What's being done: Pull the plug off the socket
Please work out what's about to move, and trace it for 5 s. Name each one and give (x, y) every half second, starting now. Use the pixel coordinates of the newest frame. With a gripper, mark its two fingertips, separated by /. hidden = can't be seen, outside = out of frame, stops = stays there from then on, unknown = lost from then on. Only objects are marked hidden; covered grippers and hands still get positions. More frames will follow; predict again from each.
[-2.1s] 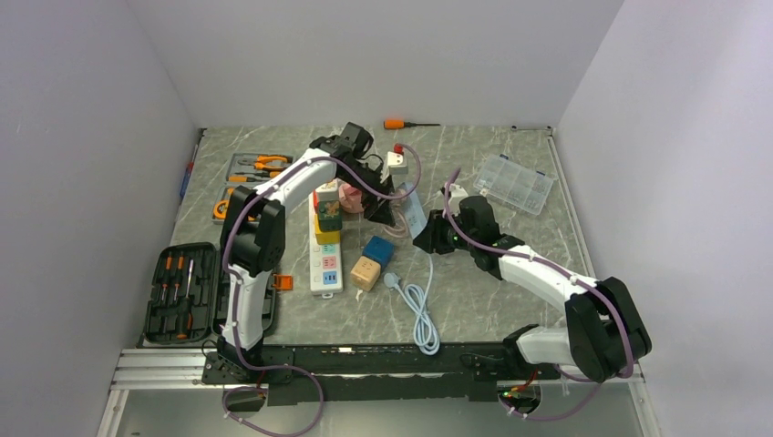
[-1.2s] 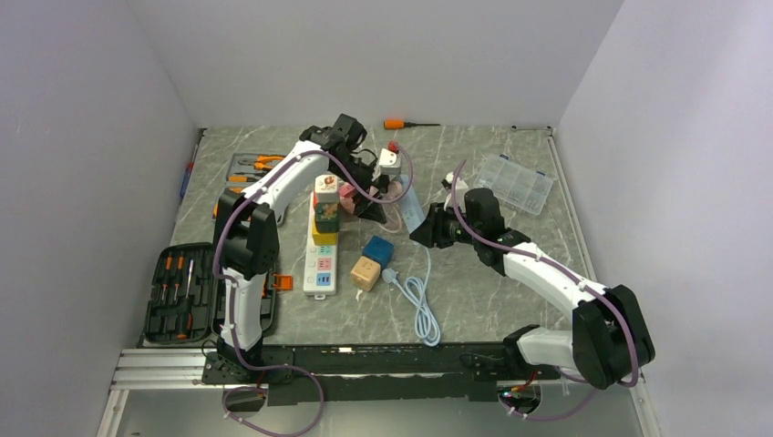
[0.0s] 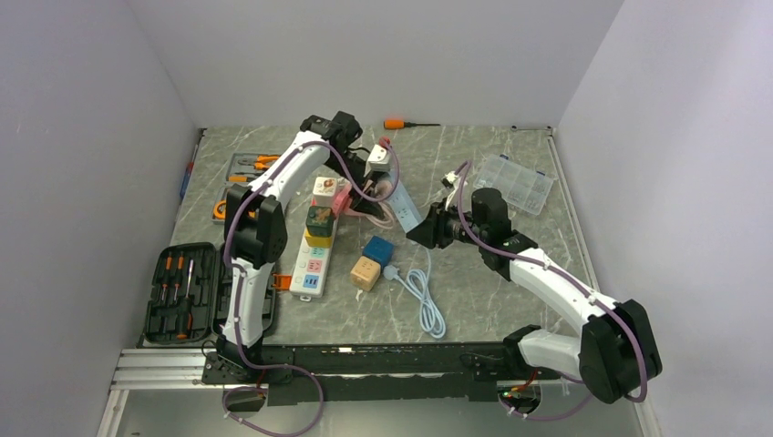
light blue power strip: (406, 210) (408, 214) (406, 218) (408, 220) (417, 215) (423, 214) (420, 212) (416, 207) (413, 204) stops
light blue coiled cable: (423, 301) (448, 291) (448, 298) (449, 303) (450, 303) (451, 303) (449, 302) (445, 298) stops
pink coiled cable: (383, 215) (384, 218) (385, 209) (387, 203) (391, 203) (401, 209) (398, 210) (394, 206) (391, 203) (389, 204) (385, 205)
robot's left gripper: (396, 195)/(386, 218) (388, 203)/(380, 218) (385, 199)/(383, 205) (388, 201)/(386, 208) (385, 202)/(382, 208) (380, 193)/(374, 208) (385, 183)/(377, 207) (392, 173)/(386, 197) (393, 199)/(384, 218) (392, 202)/(387, 214) (387, 204)/(384, 210)
robot's right gripper: (408, 233)/(413, 230) (414, 233)/(419, 229) (407, 237)/(420, 231) (399, 220)/(413, 214) (399, 221)/(421, 210) (414, 219)/(421, 216) (408, 217)/(415, 214) (405, 207)/(412, 204) (401, 207)/(408, 203) stops

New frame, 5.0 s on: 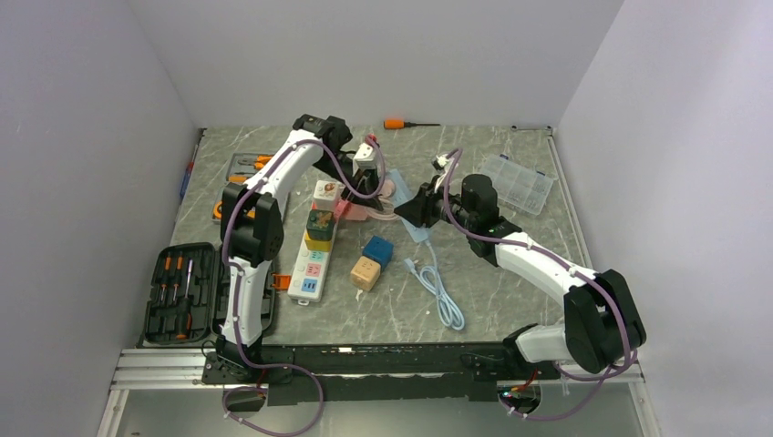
light blue power strip: (409, 205) (409, 207) (401, 208) (407, 207) (421, 207) (433, 210) (446, 214) (449, 212) stops
light blue coiled cable: (442, 293) (443, 295) (442, 294) (441, 294) (442, 294) (445, 294) (448, 293) (450, 292) (452, 290) (459, 287) (460, 285)
round pink socket: (361, 206) (360, 207) (353, 208) (349, 214) (350, 223) (342, 203) (331, 175) stops
pink cube adapter with pink plug: (344, 210) (344, 211) (339, 213) (338, 220) (339, 228) (341, 216) (343, 197) stops
pink coiled cable: (385, 205) (384, 206) (377, 206) (376, 211) (381, 221) (381, 207) (380, 186) stops
robot's left gripper: (387, 204)/(385, 209) (386, 208)/(383, 213) (380, 211)/(377, 216) (370, 213)/(367, 218) (383, 223)/(379, 228) (385, 212)/(383, 217) (380, 195)/(380, 200) (366, 200)/(372, 222) (335, 229)/(341, 254) (308, 256)/(314, 286) (274, 265)/(288, 301)
robot's right gripper: (396, 209)/(402, 205) (399, 211)/(404, 207) (391, 212)/(397, 208) (385, 214)/(391, 210) (412, 210)/(420, 209) (429, 210)/(446, 210) (421, 215)/(440, 215) (418, 279)/(420, 279) (434, 259)/(435, 259) (427, 242)/(446, 244) (396, 242)/(430, 244)

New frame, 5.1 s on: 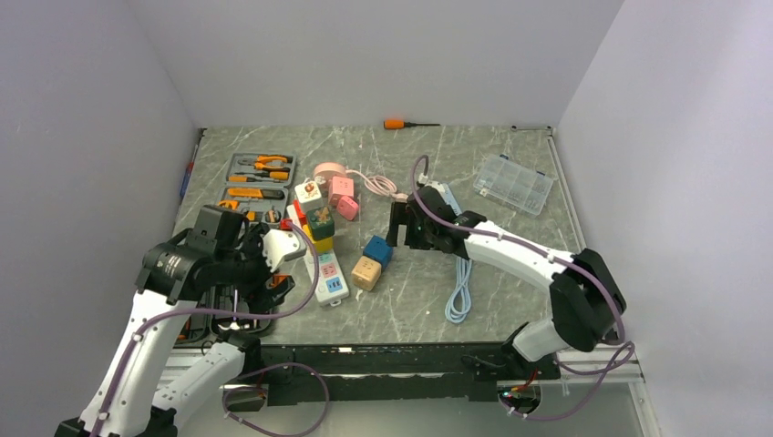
tan cube plug adapter: (366, 273) (366, 273) (366, 273) (370, 277) (375, 282) (383, 283) (390, 282) (391, 280) (387, 274) (369, 255) (353, 249)
blue cube socket: (378, 251) (378, 251) (378, 251) (389, 262) (400, 274) (405, 290) (407, 299) hidden hidden hidden (375, 261)
robot's left gripper: (268, 264)/(284, 300) (246, 267)/(268, 301) (251, 255)/(274, 290) (256, 262)/(273, 300) (259, 263)/(274, 303) (262, 262)/(276, 303) (265, 261)/(277, 302) (262, 258)/(274, 300) (268, 258)/(276, 302) (301, 252)/(300, 293) (350, 239)/(341, 271)
robot's right gripper: (388, 239)/(421, 242) (387, 242)/(417, 244) (364, 245)/(399, 241) (363, 240)/(396, 235) (382, 255)/(414, 251) (410, 272)/(443, 271) (397, 287)/(430, 277) (390, 311)/(420, 294) (395, 302)/(416, 290) (385, 274)/(402, 260) (365, 278)/(376, 261)

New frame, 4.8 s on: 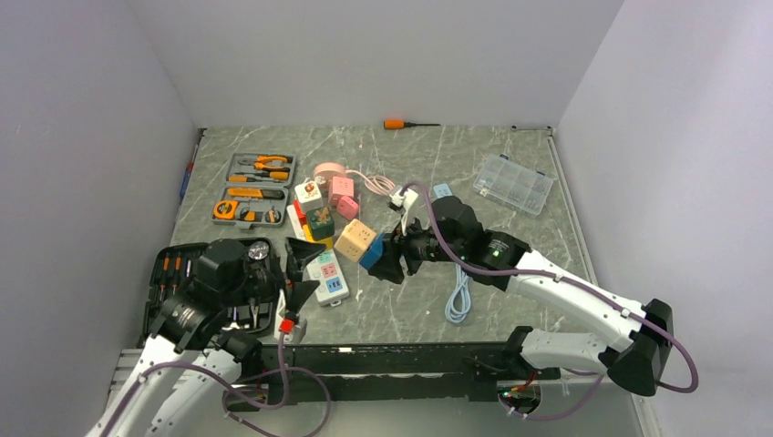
light blue power strip: (452, 210) (452, 210) (452, 210) (452, 210) (452, 210) (452, 210) (453, 210) (456, 211) (469, 216) stops
light blue coiled cable: (460, 285) (460, 285) (460, 285) (460, 285) (460, 285) (460, 285) (464, 285) (472, 286) (500, 291) (506, 291) (506, 291)
tan cube plug adapter: (355, 240) (351, 259) (349, 262) (354, 263) (348, 254) hidden hidden hidden hidden hidden hidden
blue cube socket: (377, 254) (372, 268) (371, 271) (377, 273) (392, 282) (406, 285) (425, 273) (451, 260) (474, 262) stops
robot's left gripper: (327, 247)/(321, 281) (358, 239)/(346, 271) (359, 246)/(350, 267) (363, 249)/(353, 267) (372, 248)/(362, 265) (333, 246)/(319, 262) (346, 231)/(334, 248) (361, 247)/(346, 262) (384, 263)/(367, 276) (445, 262)/(427, 277) (454, 279)/(437, 294)
robot's right gripper: (370, 269)/(382, 252) (364, 283)/(374, 266) (362, 286)/(370, 269) (367, 290)/(375, 272) (377, 290)/(386, 272) (401, 312)/(411, 296) (415, 283)/(437, 277) (433, 259)/(454, 263) (469, 256)/(489, 268) (465, 241)/(496, 258) (480, 219)/(512, 238)

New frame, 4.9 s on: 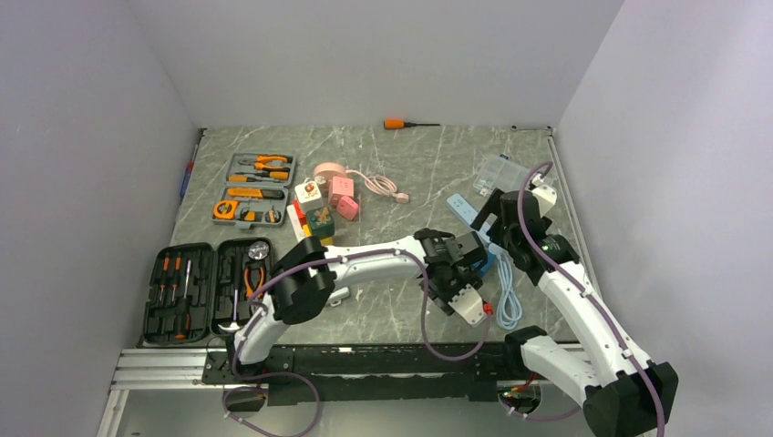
round pink socket: (330, 173) (330, 173) (330, 173) hidden (330, 173) (339, 175) (351, 179) (366, 182) stops
pink cube adapter with pink plug: (343, 197) (343, 197) (343, 197) (343, 197) (343, 197) (351, 201) (361, 206) (376, 209) stops
pink coiled cable: (380, 186) (380, 186) (380, 186) (380, 186) hidden hidden (403, 193) (418, 199) stops
robot's left gripper: (454, 279)/(437, 294) (448, 277)/(428, 304) (387, 208)/(380, 245) (270, 153)/(288, 193) (248, 206)/(271, 240) (241, 221)/(266, 254) (238, 233)/(261, 267) (238, 237)/(254, 276) (259, 210)/(276, 248) (263, 221)/(278, 260) (261, 230)/(275, 269)
robot's right gripper: (480, 218)/(512, 237) (484, 222)/(516, 241) (465, 218)/(498, 233) (407, 192)/(442, 197) (349, 186)/(382, 182) (339, 206)/(363, 201) (356, 217)/(363, 216) (392, 262)/(411, 260) (377, 182)/(405, 175) (370, 195)/(391, 180) (363, 191)/(382, 177)

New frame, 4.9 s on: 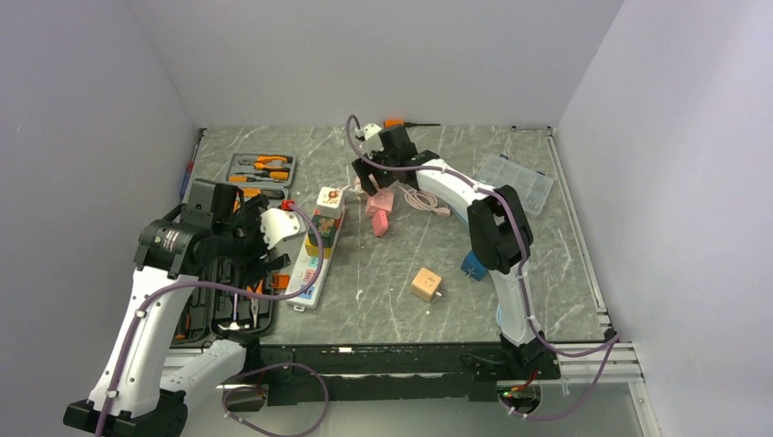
white power strip with coloured cube adapters: (315, 252) (316, 249) (320, 252) (307, 289) (307, 293) (308, 293) (308, 293) (306, 292) (304, 292) stops
round pink socket: (371, 182) (370, 180) (379, 194) (367, 220) (373, 216) (378, 216) (377, 215) (376, 214) (376, 217) hidden hidden
pink cube adapter with pink plug: (380, 210) (370, 209) (376, 224) (370, 254) (377, 252) (379, 253) (378, 253) (380, 253) (379, 256) (373, 258) (372, 258)
pink coiled cable: (423, 200) (416, 208) (423, 233) (412, 255) (422, 261) (425, 257) (424, 254) (424, 252) (421, 254) (416, 254) (414, 254)
robot's left gripper: (261, 229)/(275, 268) (261, 227)/(275, 267) (284, 204)/(297, 246) (335, 182)/(344, 220) (344, 191)/(350, 228) (350, 207)/(350, 241) (354, 216)/(352, 236) (350, 224)/(349, 227) (347, 229)/(346, 233) (341, 232)/(339, 237) (341, 232)/(339, 237)
robot's right gripper: (363, 188)/(382, 174) (365, 187)/(371, 182) (373, 202)/(380, 197) (366, 227)/(373, 220) (373, 223)/(380, 215) (373, 223)/(379, 214) (368, 222)/(373, 213) (369, 220)/(375, 211) (367, 225)/(372, 215) stops

